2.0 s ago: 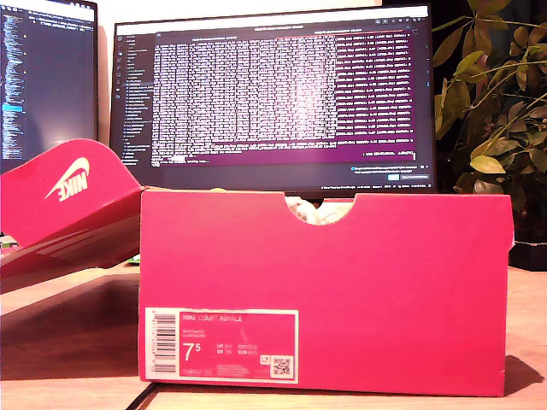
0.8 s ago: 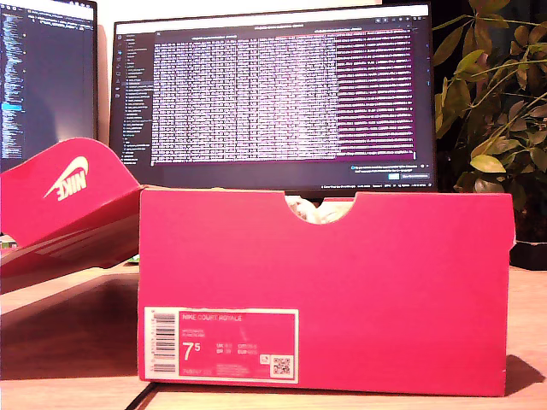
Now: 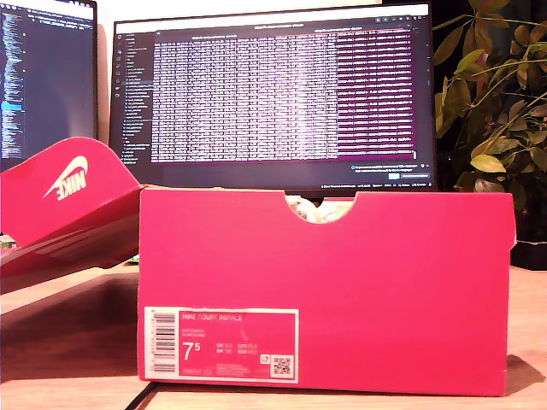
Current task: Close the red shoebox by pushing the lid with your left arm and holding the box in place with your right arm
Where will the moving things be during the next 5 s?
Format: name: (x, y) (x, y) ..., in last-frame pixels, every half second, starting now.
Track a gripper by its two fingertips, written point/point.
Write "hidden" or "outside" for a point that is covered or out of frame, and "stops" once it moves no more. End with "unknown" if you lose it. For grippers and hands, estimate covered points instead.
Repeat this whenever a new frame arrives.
red shoebox: (325, 291) (325, 291) (325, 291) (325, 291) (327, 289) (326, 287) (328, 286) (337, 286) (342, 285) stops
red shoebox lid: (56, 217) (56, 217) (56, 217) (56, 217) (58, 213) (58, 182) (83, 135) (150, 90) (233, 83) (334, 190) (355, 217)
left gripper: outside outside outside outside outside outside outside (56, 10)/(63, 19) (114, 5)/(122, 6) outside outside
right gripper: outside (513, 196)/(518, 198) (479, 239)/(484, 241) (443, 257)/(448, 259) (420, 260)/(425, 262) (413, 262)/(418, 263) (413, 264)/(418, 265) (415, 265)/(420, 266) (462, 252)/(467, 254) (509, 195)/(514, 196) (423, 160)/(428, 164)

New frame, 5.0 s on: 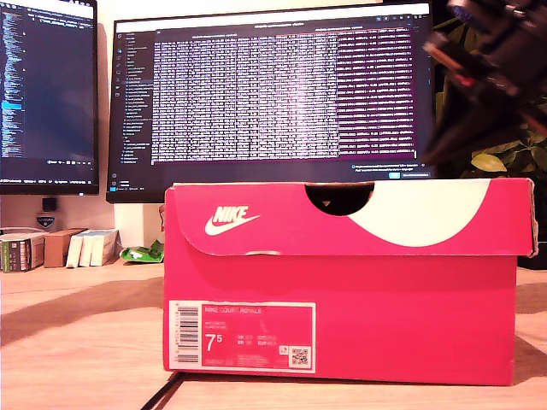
right gripper: (423, 160)/(428, 164) (424, 187)/(430, 189) (421, 161)/(426, 165) outside outside outside outside outside outside outside outside

